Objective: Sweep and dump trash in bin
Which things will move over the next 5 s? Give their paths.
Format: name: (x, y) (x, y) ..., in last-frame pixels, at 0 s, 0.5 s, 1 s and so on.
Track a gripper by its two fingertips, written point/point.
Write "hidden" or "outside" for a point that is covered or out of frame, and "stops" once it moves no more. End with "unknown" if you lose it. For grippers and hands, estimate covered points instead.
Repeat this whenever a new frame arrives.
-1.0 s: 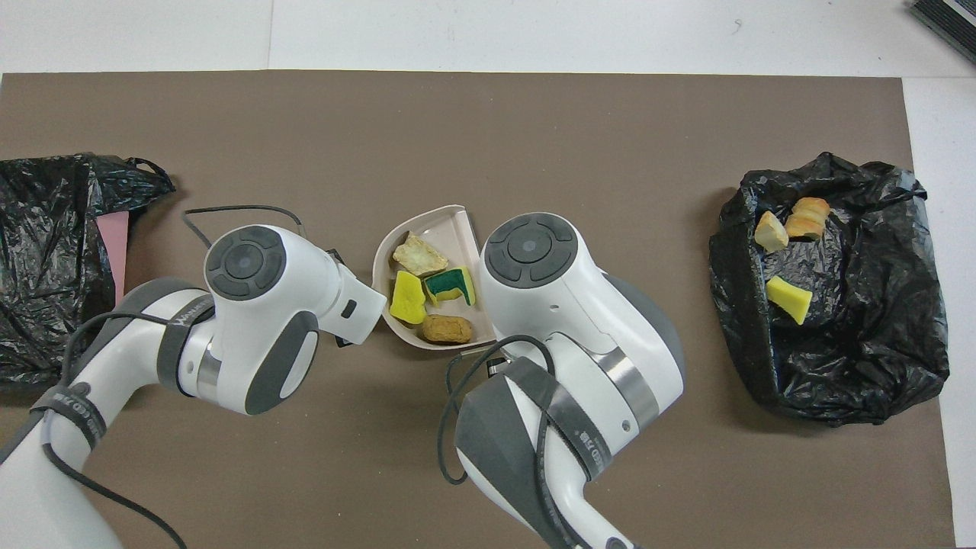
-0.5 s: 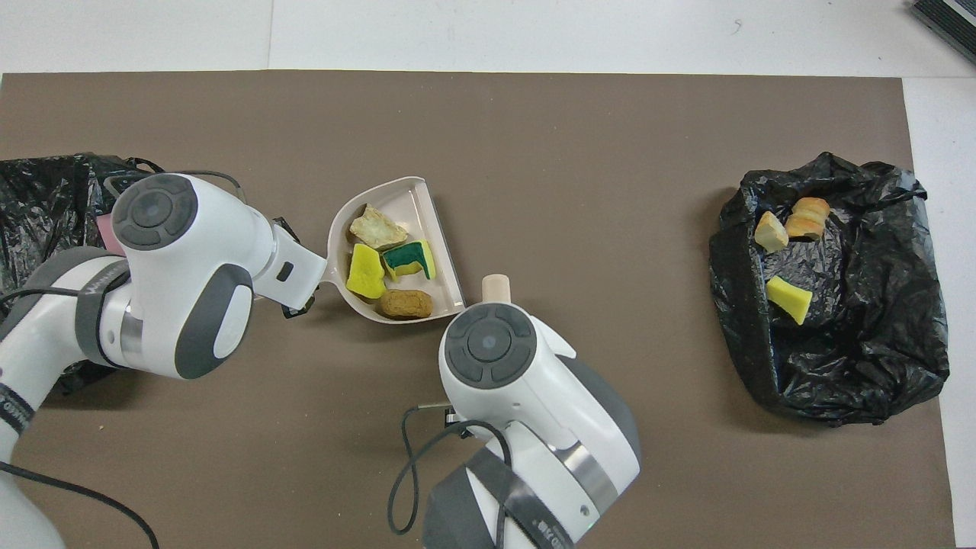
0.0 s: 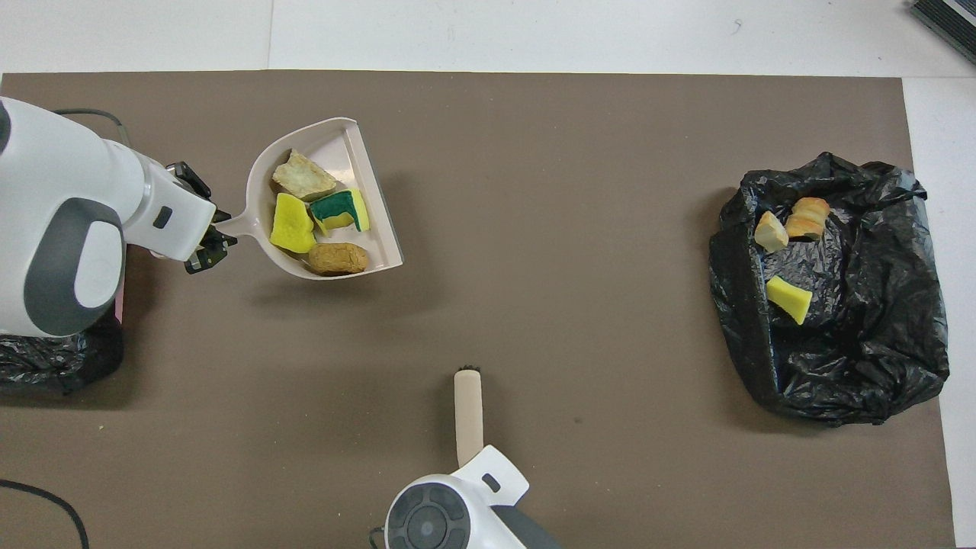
beige dustpan: (317, 203) (205, 209) (77, 244) (15, 275) (3, 259) hidden hidden (34, 224) (123, 203) (249, 205) (356, 226)
beige hand brush: (471, 447) (476, 475) stops
yellow sponge piece: (291, 223) (179, 227) (44, 263) hidden hidden (18, 242) (20, 220) (20, 220) hidden hidden (20, 220)
green and yellow sponge: (340, 210) (229, 218) (100, 255) (10, 287) hidden (2, 270) hidden hidden hidden hidden hidden
pale bread chunk: (303, 175) (194, 178) (66, 212) hidden hidden (73, 218) (73, 218) (73, 218) hidden hidden hidden
brown nugget: (337, 258) (223, 267) (89, 307) (4, 336) hidden (44, 274) (66, 273) (66, 273) (66, 273) (66, 273) hidden
robot's left gripper: (230, 239)/(224, 219) (105, 239)/(101, 218) outside outside outside outside outside outside outside (180, 266)/(162, 248) (320, 303)/(298, 293)
robot's right gripper: (481, 520)/(464, 521) outside outside outside (513, 509)/(469, 506) (614, 453)/(563, 446) (712, 387)/(641, 375) (767, 334)/(685, 327) (828, 281)/(742, 271) (856, 272)/(769, 263) (896, 278)/(809, 268)

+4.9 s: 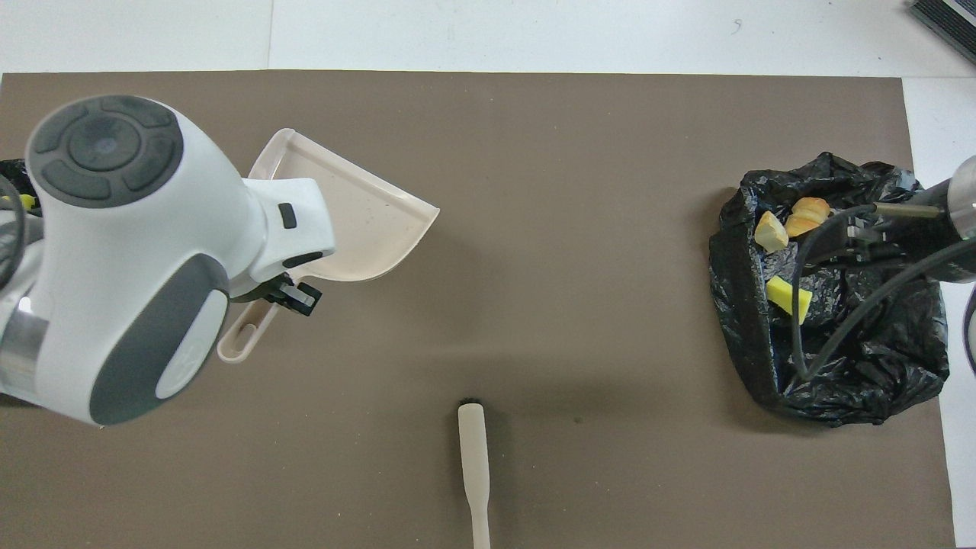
beige dustpan: (336, 220) (409, 242) (451, 257) (476, 267) stops
robot's left gripper: (287, 295)/(264, 283) (385, 314)/(363, 308) (453, 316)/(434, 312) (475, 325)/(456, 322) (471, 313)/(417, 309) (386, 242)/(319, 247) (279, 202)/(210, 213) (180, 203)/(105, 199) (131, 216)/(50, 212) (107, 249)/(21, 244) (103, 262)/(15, 256)
robot's right gripper: (890, 277)/(803, 267) (889, 284)/(802, 276) (880, 289)/(794, 283) (874, 292)/(787, 287) (874, 290)/(787, 285) (873, 290)/(787, 285) (878, 289)/(790, 284) stops

